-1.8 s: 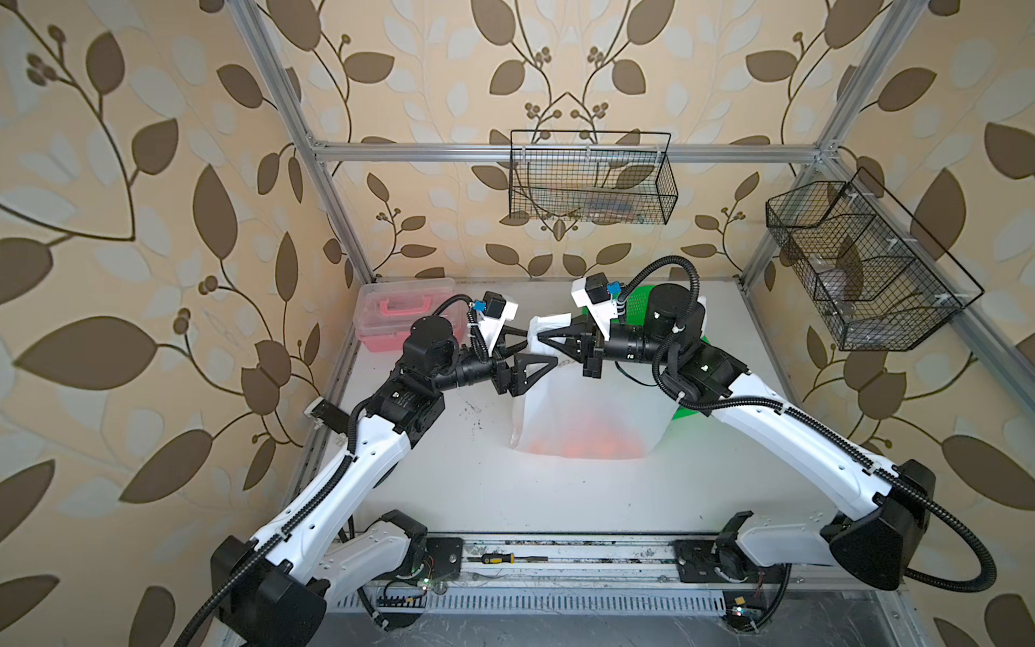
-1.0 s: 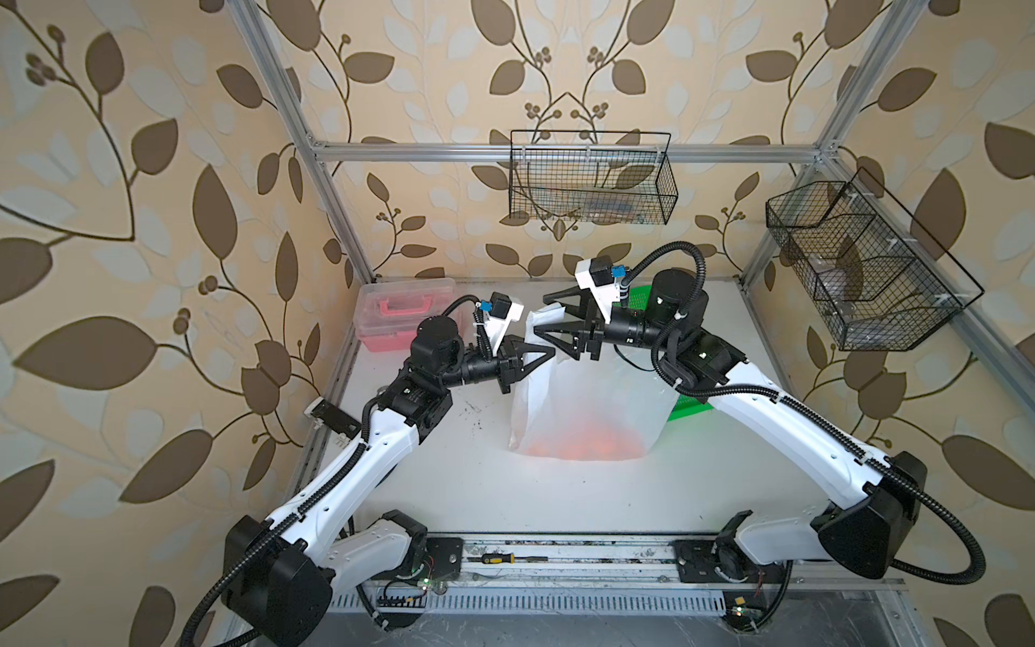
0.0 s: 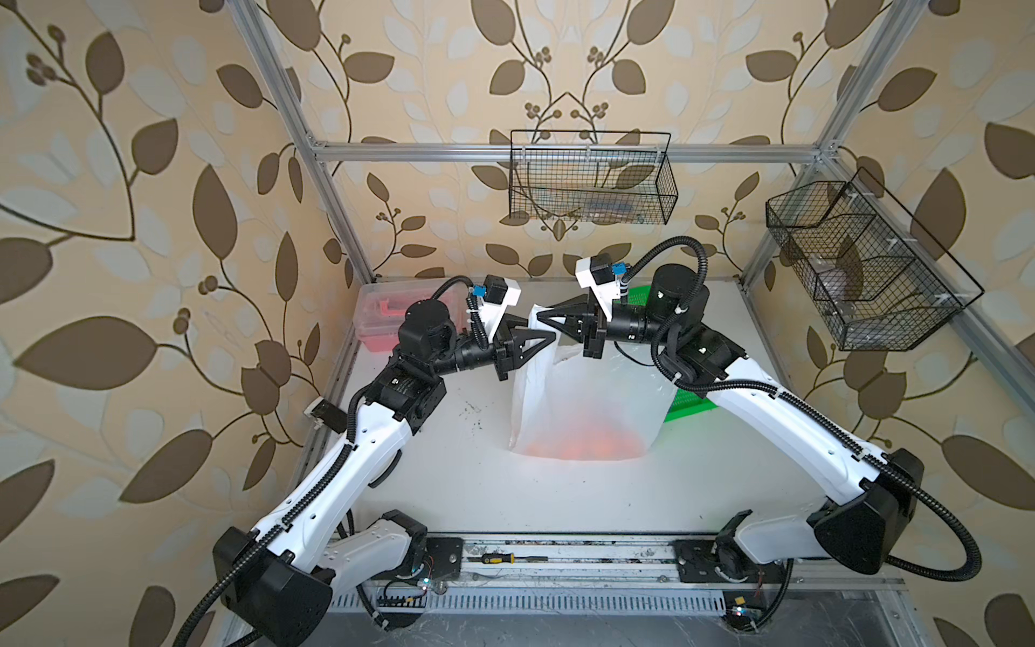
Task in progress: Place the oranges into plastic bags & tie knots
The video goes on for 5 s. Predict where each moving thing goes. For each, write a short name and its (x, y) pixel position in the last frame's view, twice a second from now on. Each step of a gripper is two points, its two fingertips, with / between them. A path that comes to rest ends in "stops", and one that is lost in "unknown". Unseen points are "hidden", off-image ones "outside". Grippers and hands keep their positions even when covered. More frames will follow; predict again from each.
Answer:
robot's left gripper: (551, 329)/(555, 336) (552, 357)/(554, 359) (549, 364)/(549, 365) (548, 363)/(548, 364) (547, 364)/(548, 365) (541, 360)/(550, 369) (508, 326)/(535, 358) (600, 362)/(611, 411) (607, 338)/(622, 384) (621, 359)/(622, 362) (614, 345)/(615, 347)
robot's right gripper: (538, 315)/(539, 314) (539, 311)/(540, 310) (569, 296)/(576, 280) (666, 311)/(701, 291) (650, 310)/(678, 296) (668, 313)/(669, 312) (643, 333)/(644, 332) (630, 350)/(630, 348) (625, 360)/(625, 359) (626, 362)/(626, 361) (630, 382)/(639, 330)

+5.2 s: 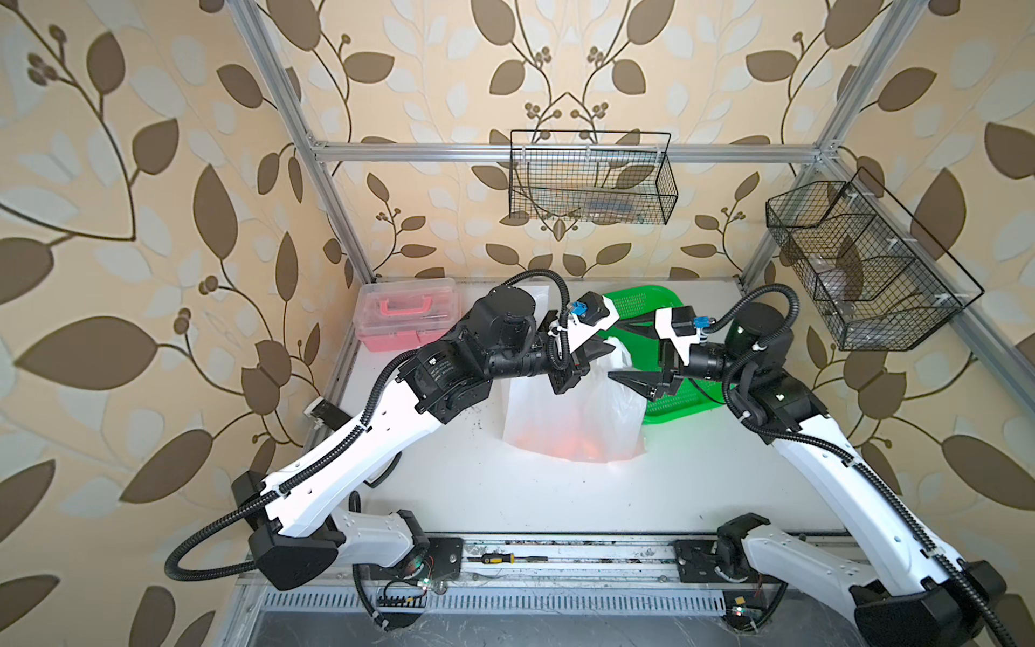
white plastic bag with oranges: (574, 393) (571, 393) (571, 395) (571, 395) (571, 395) (573, 398) (572, 408) (572, 415) stops
robot's left gripper: (613, 347)/(613, 349) (612, 339)/(613, 340) (559, 321)/(584, 355) (480, 334)/(520, 354) (523, 329)/(546, 349) (541, 345)/(542, 346) (538, 375)/(539, 376) (555, 381)/(556, 382) (561, 384)/(562, 385) stops
robot's right gripper: (609, 373)/(615, 326) (596, 374)/(597, 369) (600, 374)/(600, 372) (605, 375)/(605, 373) (605, 376)/(605, 374) (609, 374)/(609, 373) (600, 391)/(600, 390) (588, 403)/(588, 392) (592, 398)/(591, 373) (585, 398)/(583, 371) (591, 393)/(589, 361)

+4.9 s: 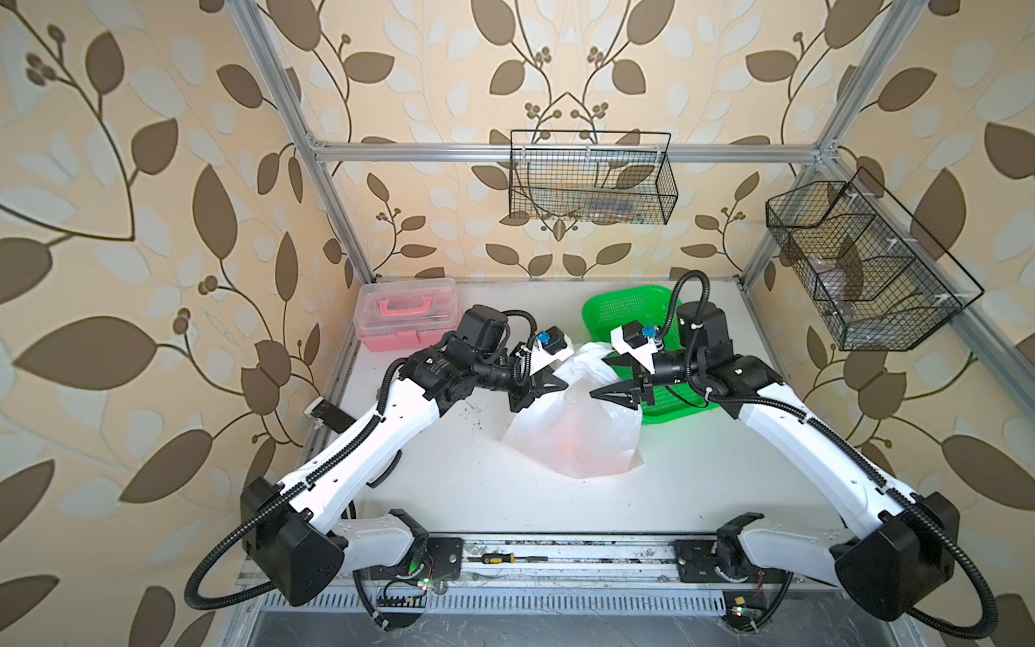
robot's left gripper: (566, 386)/(567, 387) (567, 387)/(567, 388) (564, 383)/(565, 384) (565, 383)/(565, 384) (568, 385)/(568, 386) (576, 382)/(576, 383) (577, 384)/(577, 385) (571, 365)/(578, 397) (583, 356)/(590, 385) (587, 369)/(588, 370) (584, 369)/(584, 370)
robot's right gripper: (590, 393)/(589, 362) (605, 393)/(606, 360) (595, 386)/(595, 380) (594, 394)/(593, 367) (591, 391)/(590, 364) (589, 390)/(588, 363) (589, 376)/(588, 369) (586, 378)/(586, 377) (584, 379)/(584, 378) (592, 383)/(592, 370) (628, 344)/(635, 314)

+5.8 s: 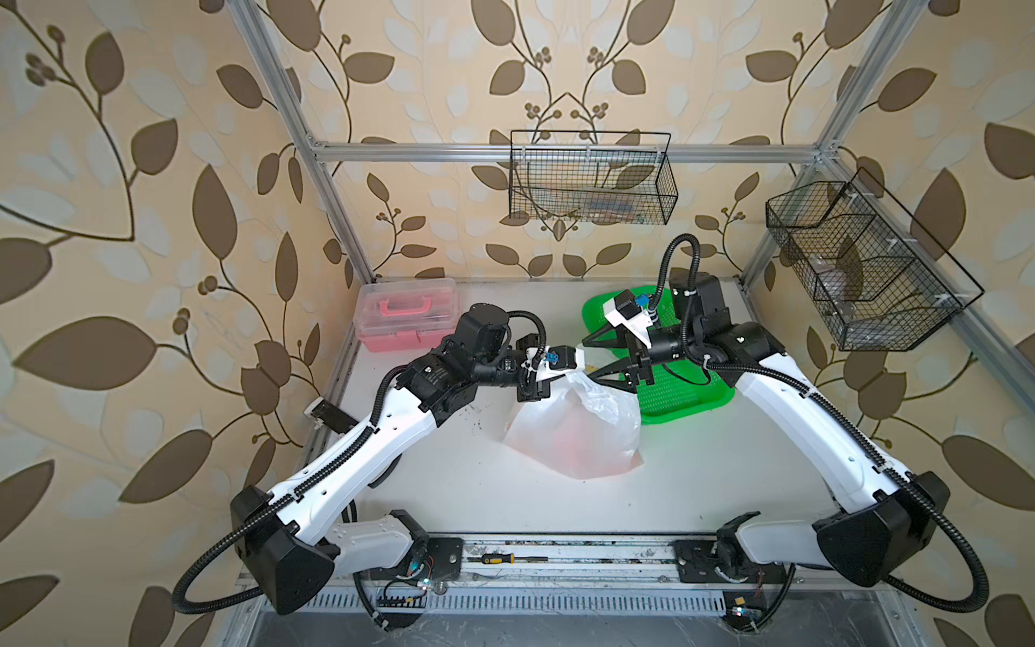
robot's left gripper: (578, 369)/(579, 371) (580, 369)/(580, 370) (581, 378)/(581, 380) (583, 383)/(583, 385) (583, 376)/(583, 378) (585, 377)/(585, 378) (579, 372)/(578, 377) (549, 375)/(556, 404) (566, 362)/(574, 392) (563, 357)/(572, 394) (578, 362)/(581, 387)
robot's right gripper: (587, 377)/(584, 344) (581, 387)/(579, 357) (582, 394)/(580, 362) (600, 379)/(600, 347) (588, 399)/(587, 373) (579, 400)/(578, 387) (578, 389)/(578, 388) stops

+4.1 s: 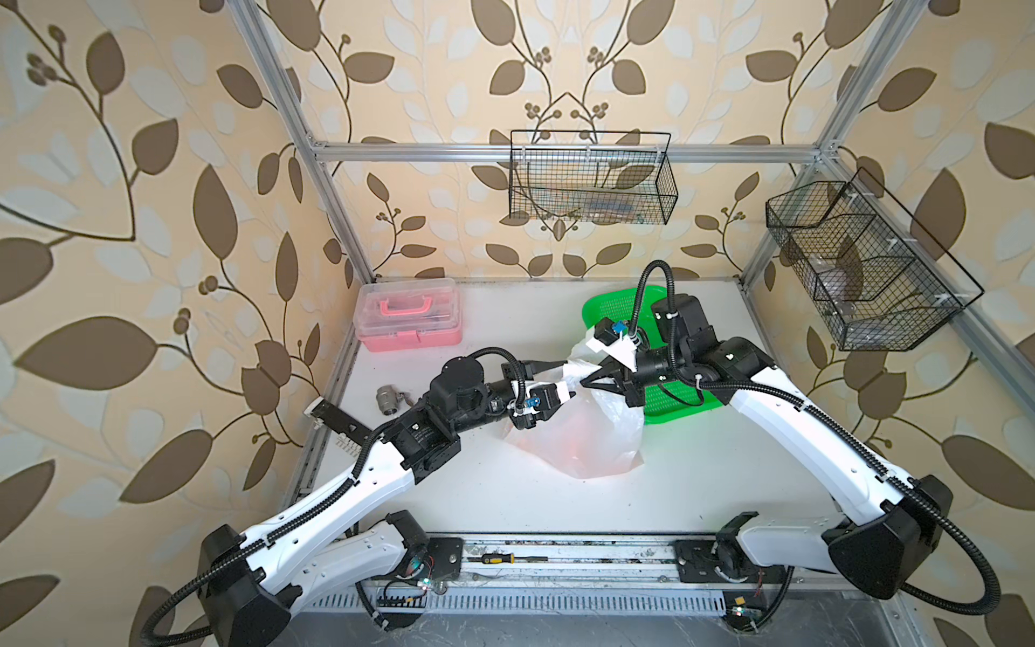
robot's left gripper: (566, 364)/(574, 392) (567, 355)/(576, 392) (578, 362)/(581, 386) (580, 375)/(580, 377) (579, 376)/(579, 377) (574, 376)/(574, 378) (581, 370)/(581, 371) (576, 352)/(576, 354) (572, 343)/(572, 344) stops
robot's right gripper: (582, 383)/(582, 382) (582, 383)/(582, 382) (582, 383)/(582, 382) (584, 390)/(585, 375) (593, 399)/(605, 369) (600, 365)/(600, 363) (599, 370)/(600, 368) (602, 374)/(602, 373) (597, 384)/(605, 367) (634, 323)/(643, 306) (588, 340)/(592, 320)

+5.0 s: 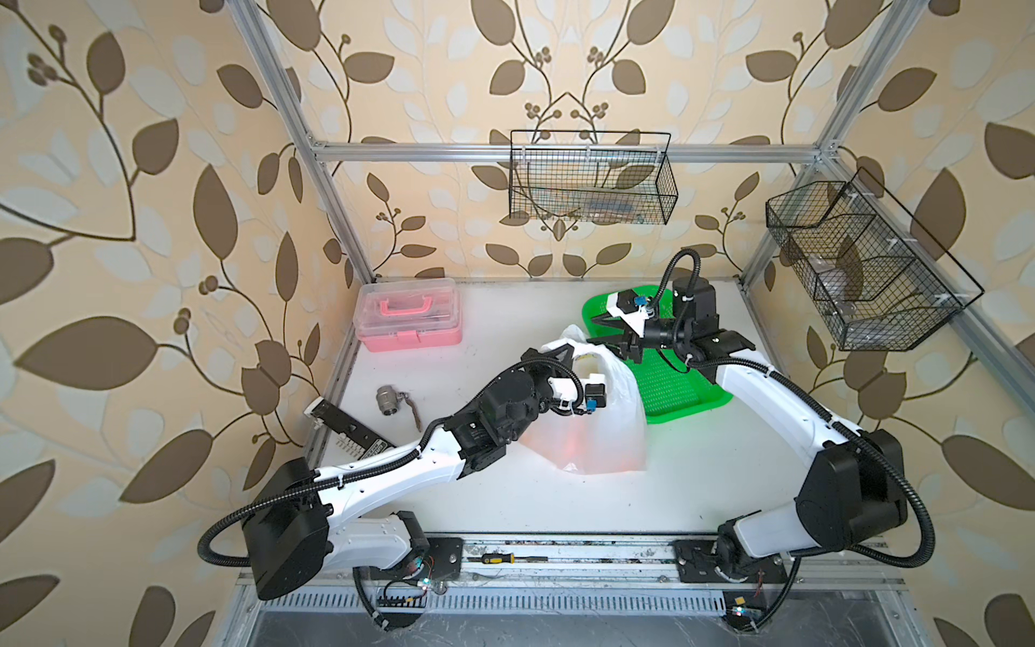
robot's left gripper: (571, 346)/(571, 347) (569, 344)/(569, 345) (570, 345)/(570, 346) (569, 345)/(570, 347) (527, 346)/(542, 368) (545, 378)/(555, 395) (549, 367)/(559, 381) (551, 360)/(561, 374) (556, 357)/(563, 367) (556, 352)/(562, 360) (554, 351)/(554, 352)
robot's right gripper: (588, 340)/(592, 320) (590, 358)/(592, 334) (587, 355)/(588, 340) (587, 349)/(587, 348) (589, 348)/(589, 347) (589, 348)/(589, 346) (589, 348)/(589, 346) (589, 348)/(589, 347) (589, 348)/(589, 347) (589, 348)/(590, 347) (597, 344)/(597, 343)

